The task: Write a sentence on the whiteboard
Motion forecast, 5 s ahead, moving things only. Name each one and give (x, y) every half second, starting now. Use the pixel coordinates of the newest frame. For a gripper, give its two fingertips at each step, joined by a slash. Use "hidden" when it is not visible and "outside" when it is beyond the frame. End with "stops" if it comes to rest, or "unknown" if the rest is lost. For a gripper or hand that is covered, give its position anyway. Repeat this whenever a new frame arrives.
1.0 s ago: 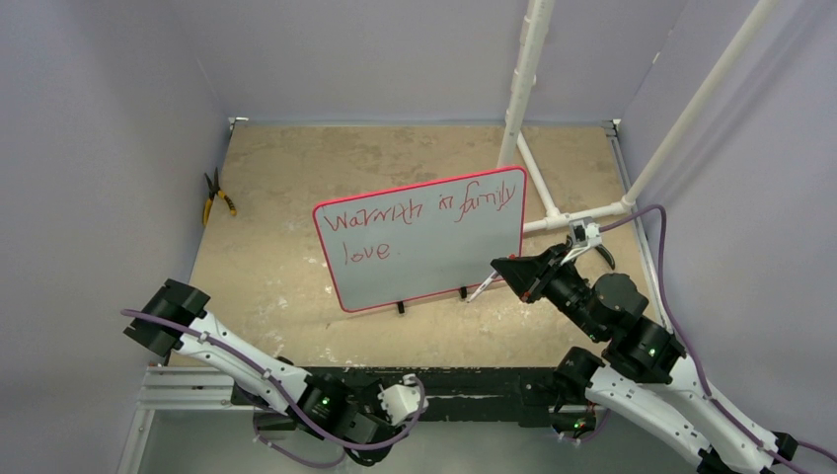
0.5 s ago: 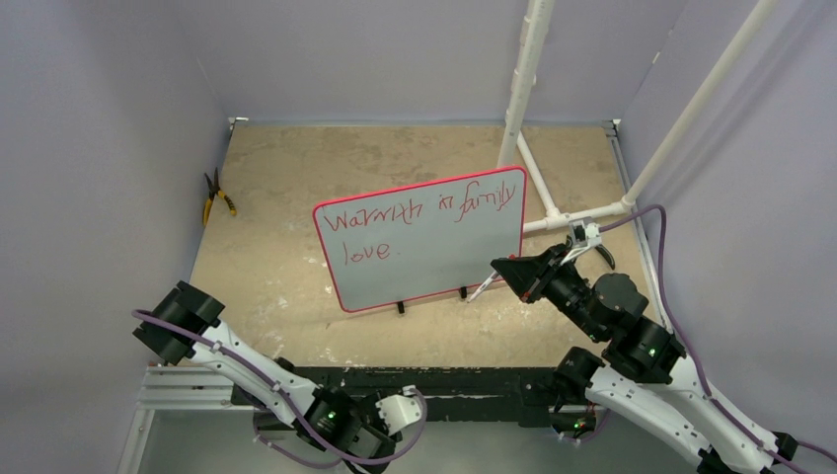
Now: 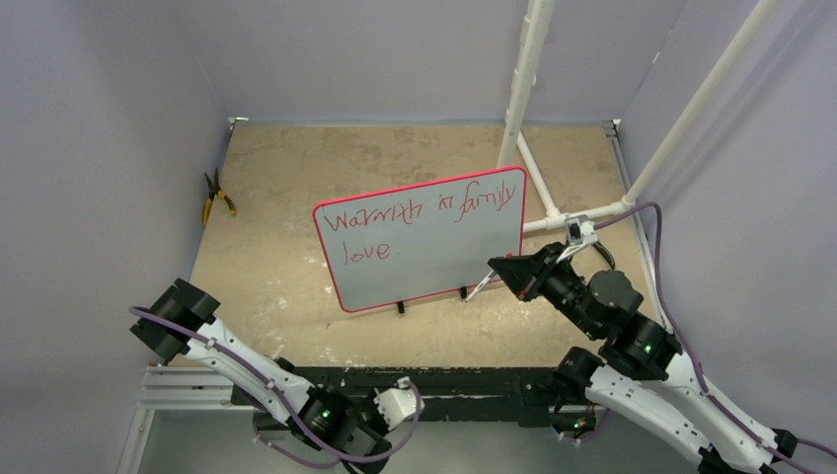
white marker pen: (484, 282) (474, 282) (473, 283) (473, 284) (475, 285) (471, 296) (460, 303) (453, 306) stops
red marker cap: hidden (422, 357) hidden hidden hidden (424, 340) (432, 334) (436, 329) stops
robot's left gripper: (378, 424)/(379, 427) (424, 350)/(426, 352) (425, 339)/(427, 340) (425, 342)/(433, 349) (427, 349)/(429, 351) (423, 343)/(425, 345) (434, 333)/(436, 335) (435, 332)/(436, 333) (435, 326)/(436, 328) (437, 322)/(438, 324) (436, 317)/(437, 319)
robot's right gripper: (492, 258)/(492, 258) (476, 262)/(477, 262) (478, 263)/(479, 263) (478, 263)/(479, 263) (481, 263)/(482, 263) (476, 277)/(477, 277) (463, 279)/(464, 279) (461, 280)/(461, 280) (454, 285)/(454, 285) (452, 284)/(452, 284) (447, 282)/(448, 282)

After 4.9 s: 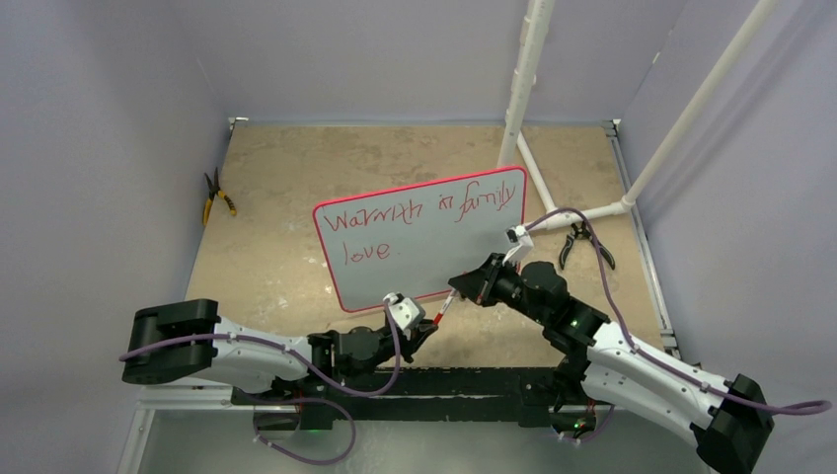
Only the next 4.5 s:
white marker pen: (449, 301) (451, 332) (455, 316) (453, 313) (452, 312) (445, 308) (462, 319) stops
red marker cap: (437, 319) (446, 355) (446, 337) (444, 333) (445, 330) (436, 326) (452, 339) (446, 335) stops
robot's left gripper: (436, 319)/(438, 321) (445, 298)/(446, 299) (433, 305)/(445, 324) (433, 332)/(450, 354) (452, 338)/(454, 340) (447, 333)/(449, 336) (431, 314)/(446, 332) (421, 260)/(445, 275) (367, 138)/(399, 147) (241, 175)/(284, 164)
robot's right gripper: (450, 283)/(451, 283) (447, 308)/(448, 308) (456, 296)/(457, 296) (454, 287)/(455, 287) (452, 290)/(453, 290) (443, 293)/(444, 292) (462, 299)/(463, 299) (459, 290)/(493, 293) (488, 191)/(530, 191) (555, 168)/(598, 178)

